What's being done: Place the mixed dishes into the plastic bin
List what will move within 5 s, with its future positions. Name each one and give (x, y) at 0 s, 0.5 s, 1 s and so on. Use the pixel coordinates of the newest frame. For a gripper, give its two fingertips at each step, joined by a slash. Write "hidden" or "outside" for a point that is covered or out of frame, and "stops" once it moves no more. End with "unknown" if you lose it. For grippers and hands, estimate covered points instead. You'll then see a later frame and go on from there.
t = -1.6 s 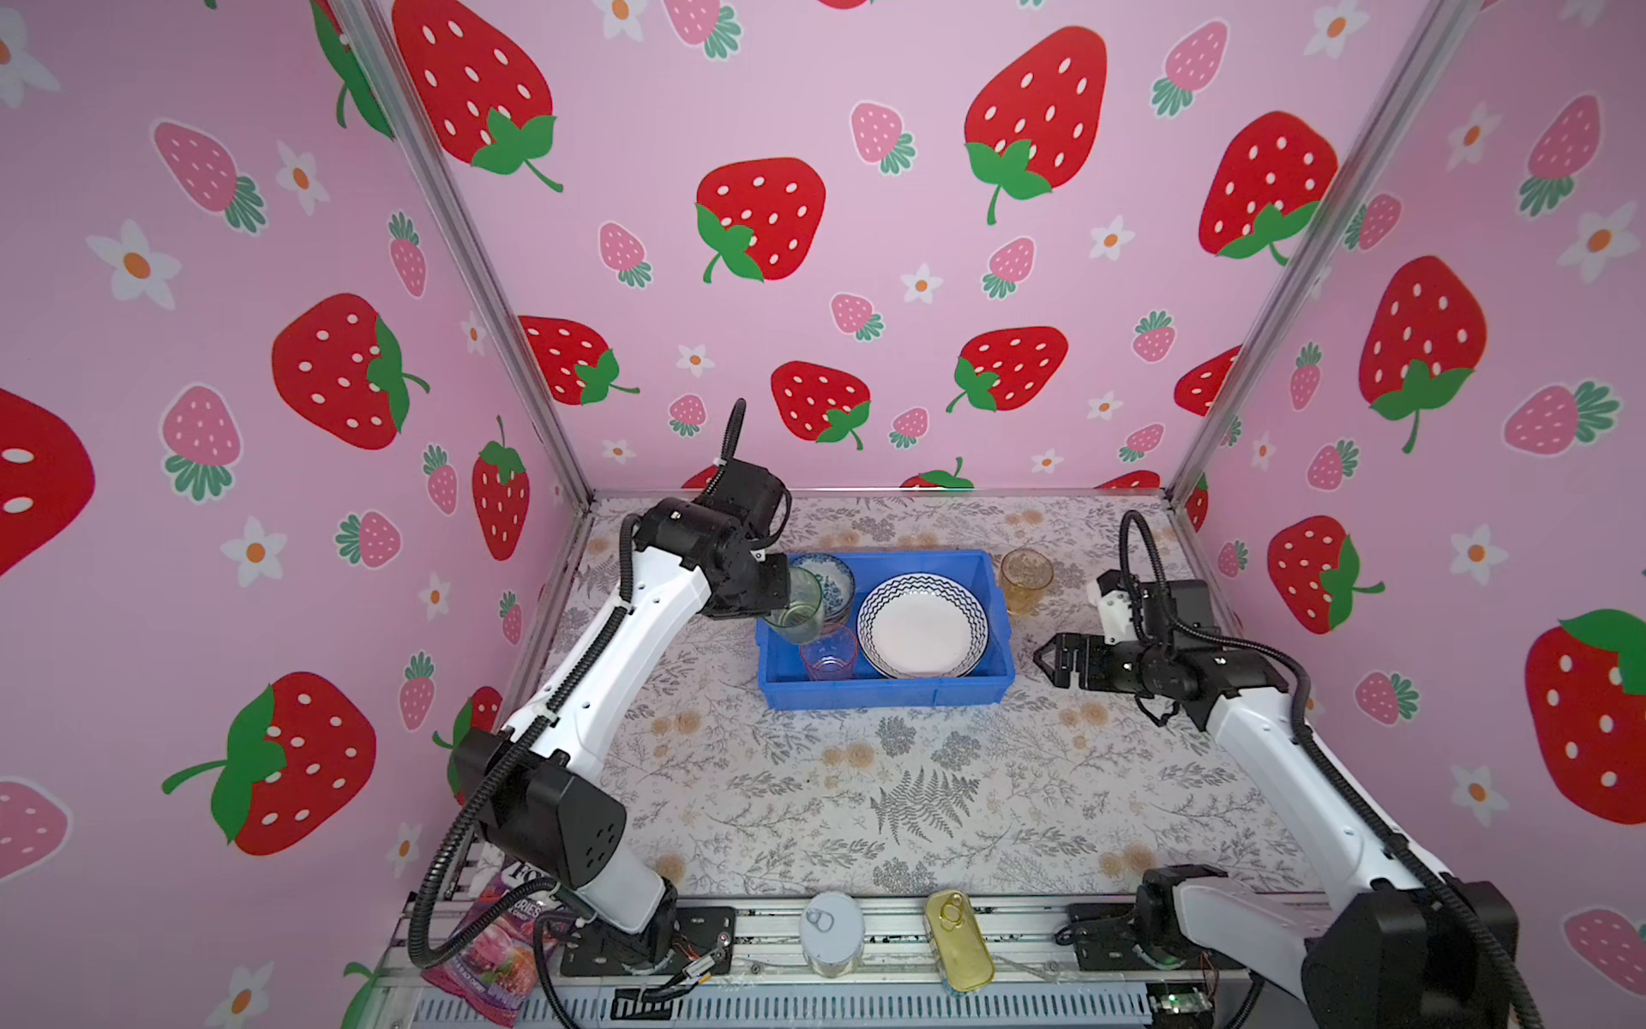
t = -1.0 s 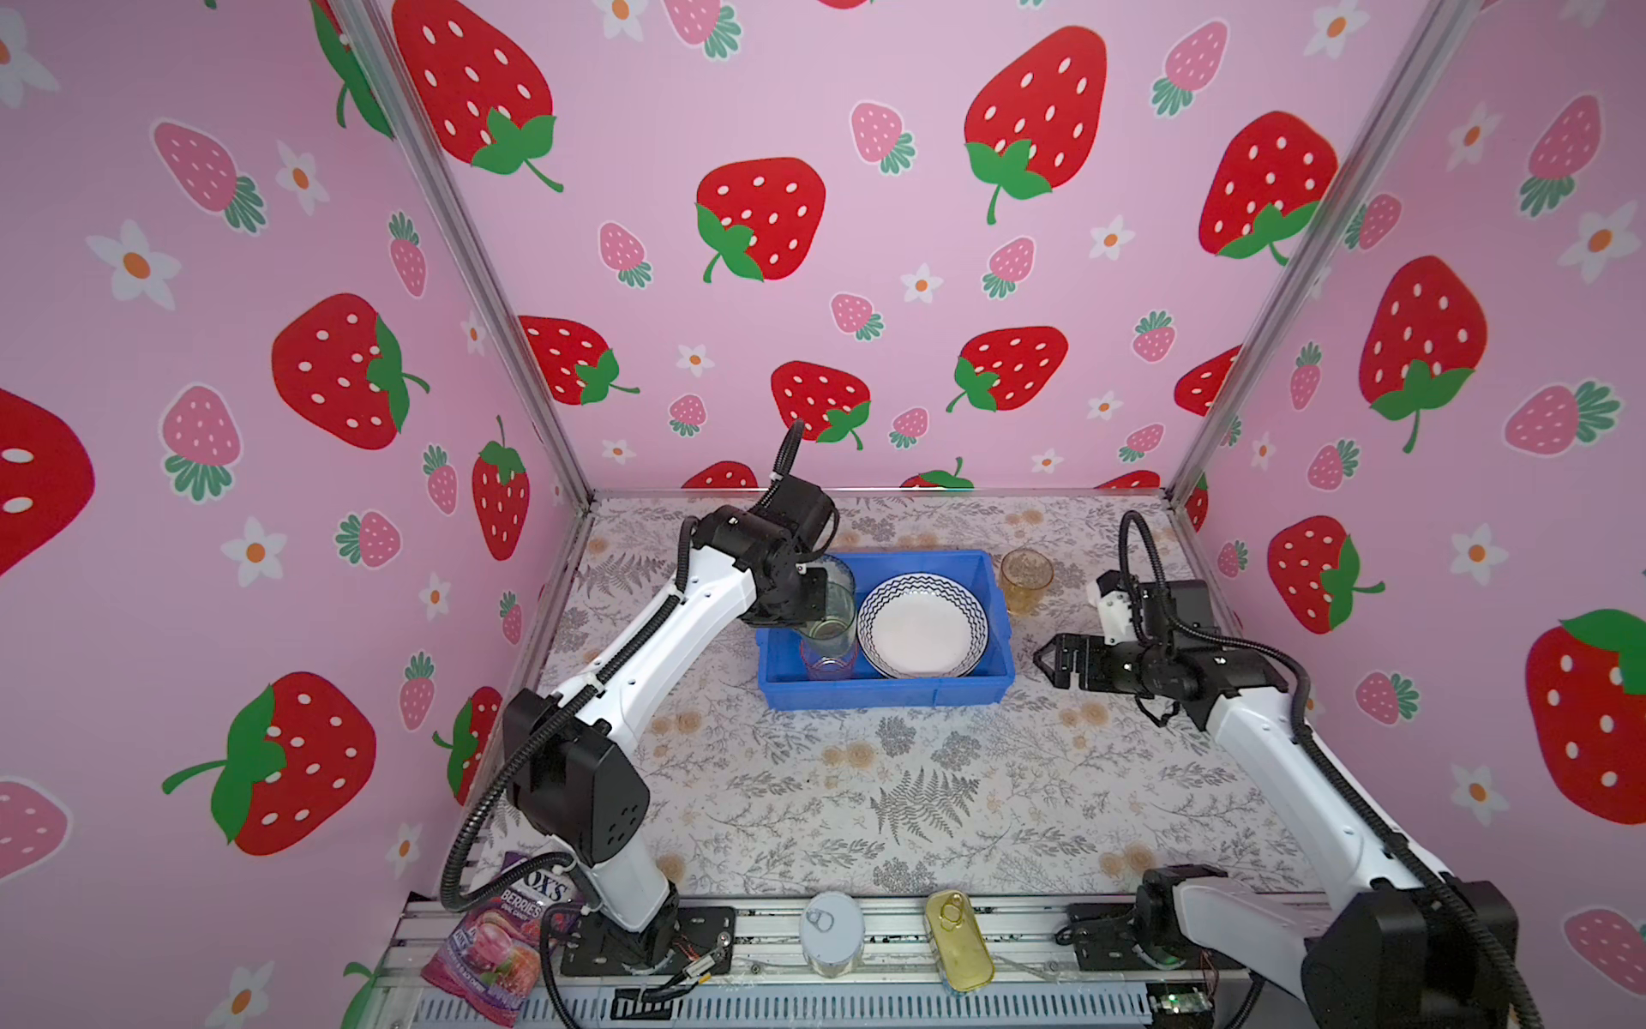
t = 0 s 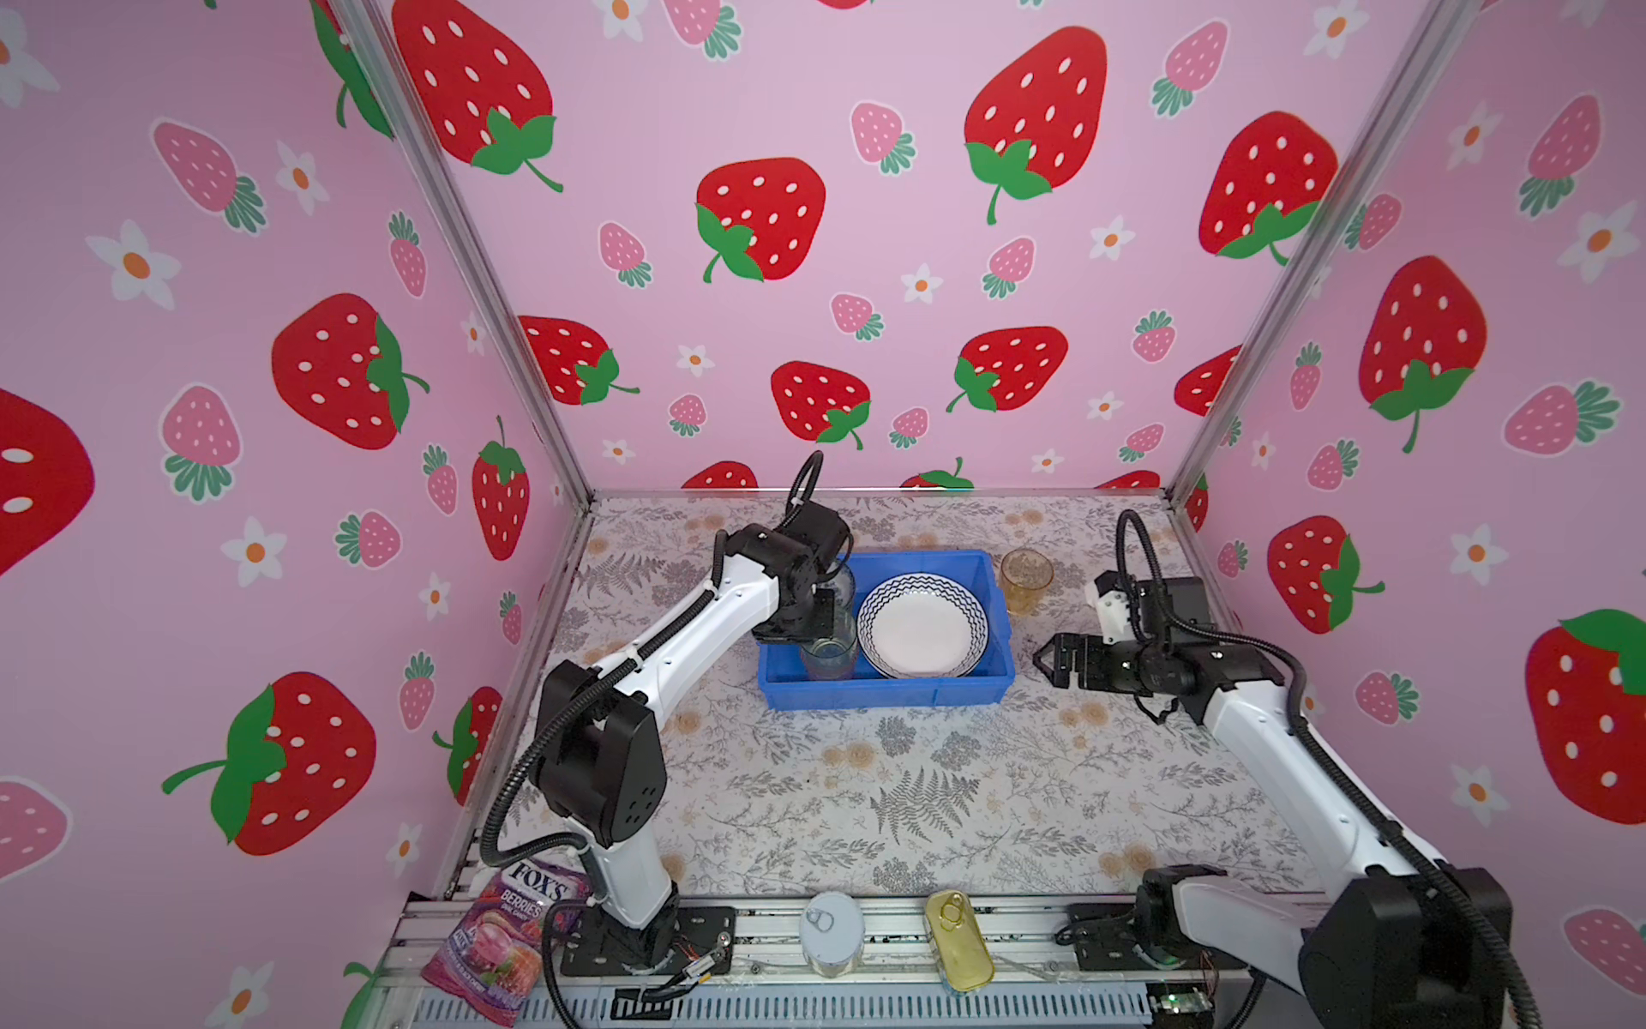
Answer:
amber translucent cup: (1024, 581) (1024, 581) (1024, 581) (1024, 581) (1024, 581) (1024, 581) (1024, 581) (1024, 581) (1024, 581) (1024, 581) (989, 581)
robot's left gripper: (802, 635)/(806, 635) (804, 643)/(807, 643) (801, 645)/(818, 645) (777, 633)/(843, 629) (727, 636)/(799, 627) (666, 687)/(740, 669) (660, 696)/(734, 677) (660, 698)/(733, 677) (660, 702)/(732, 680) (659, 704)/(731, 682) (668, 692)/(738, 669)
robot's right gripper: (1035, 653)/(1086, 661) (1035, 653)/(1086, 662) (1035, 653)/(1086, 662) (1037, 616)/(1089, 625) (1044, 555)/(1096, 566) (1040, 549)/(1074, 557) (1043, 561)/(1067, 567) (1045, 565)/(1060, 569) (1048, 568)/(1053, 569) (1048, 571)/(1050, 571) (1073, 554)/(1075, 555)

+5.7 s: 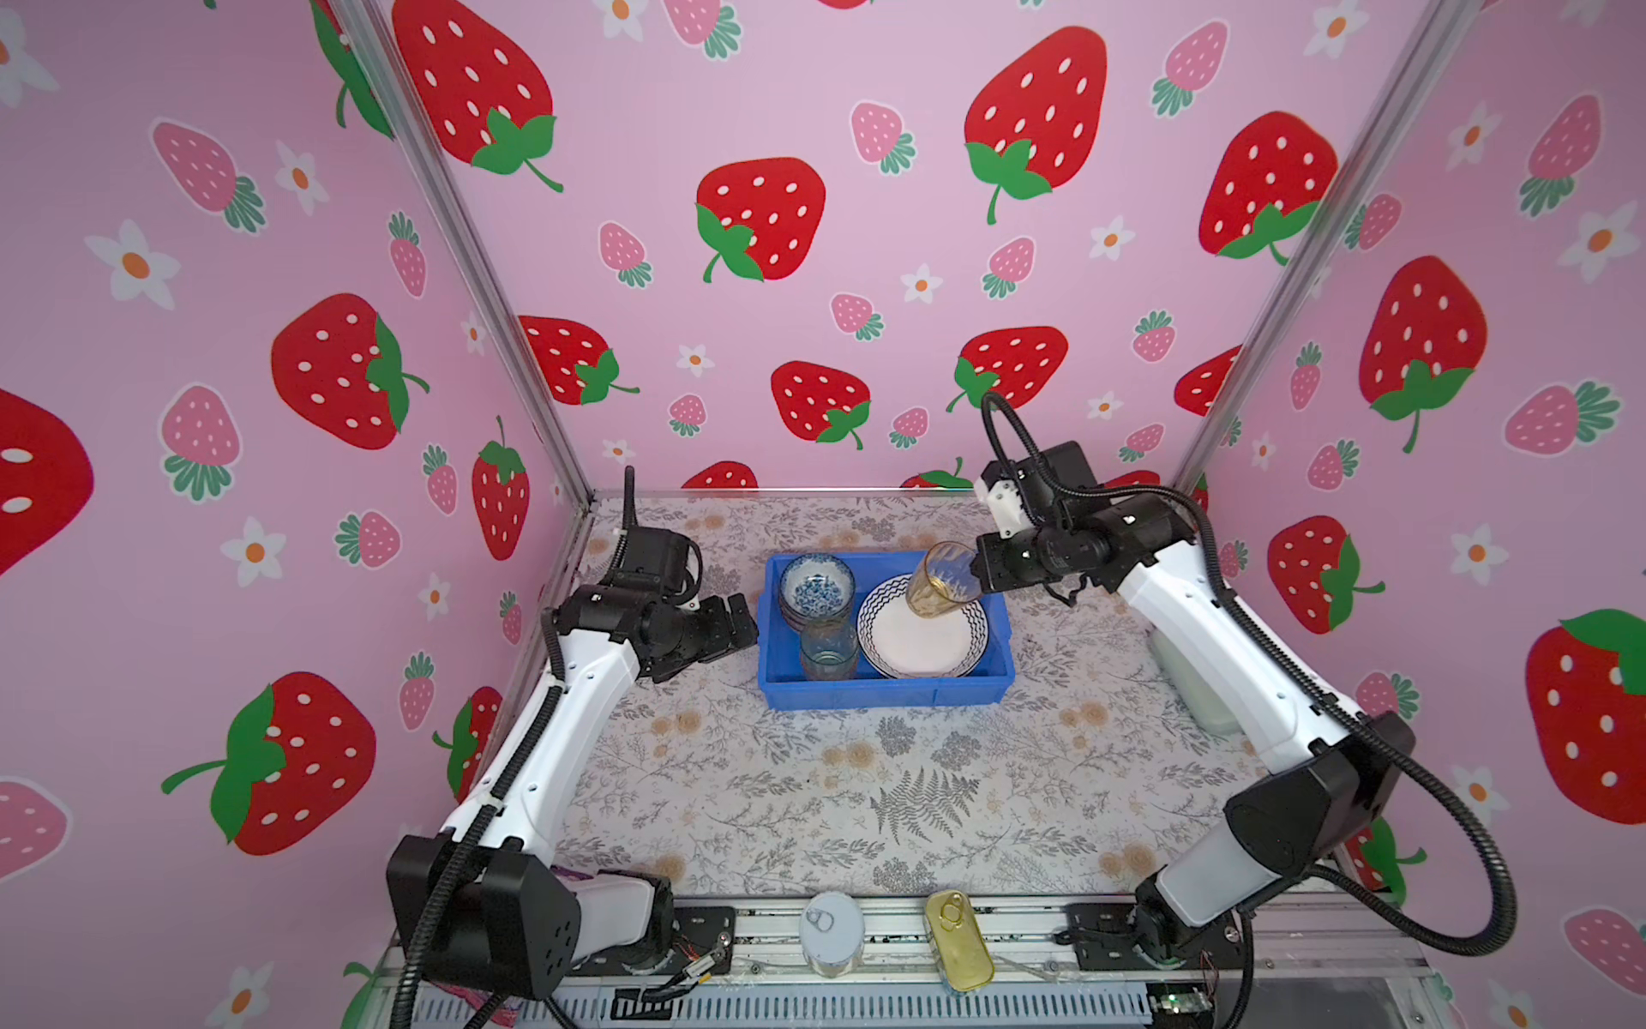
amber translucent cup: (941, 581) (862, 615) (850, 622) (838, 629) (829, 635) stops
robot's left gripper: (695, 655)/(757, 631) (663, 665)/(728, 637) (642, 695)/(710, 663) (641, 699)/(708, 667) (636, 705)/(703, 671) (636, 703)/(702, 669) (654, 647)/(717, 623) (635, 627)/(700, 611) (641, 643)/(704, 634) (652, 644)/(712, 637) (655, 638)/(714, 631)
robot's right gripper: (969, 568)/(971, 568) (883, 599)/(885, 598) (862, 602)/(864, 602) (855, 605)/(857, 604) (842, 613)/(844, 612) (830, 613)/(861, 600) (939, 573)/(999, 565) (1054, 599)/(1119, 614) (1084, 604)/(1149, 623) (1097, 627)/(1160, 639) (1080, 620)/(1144, 623)

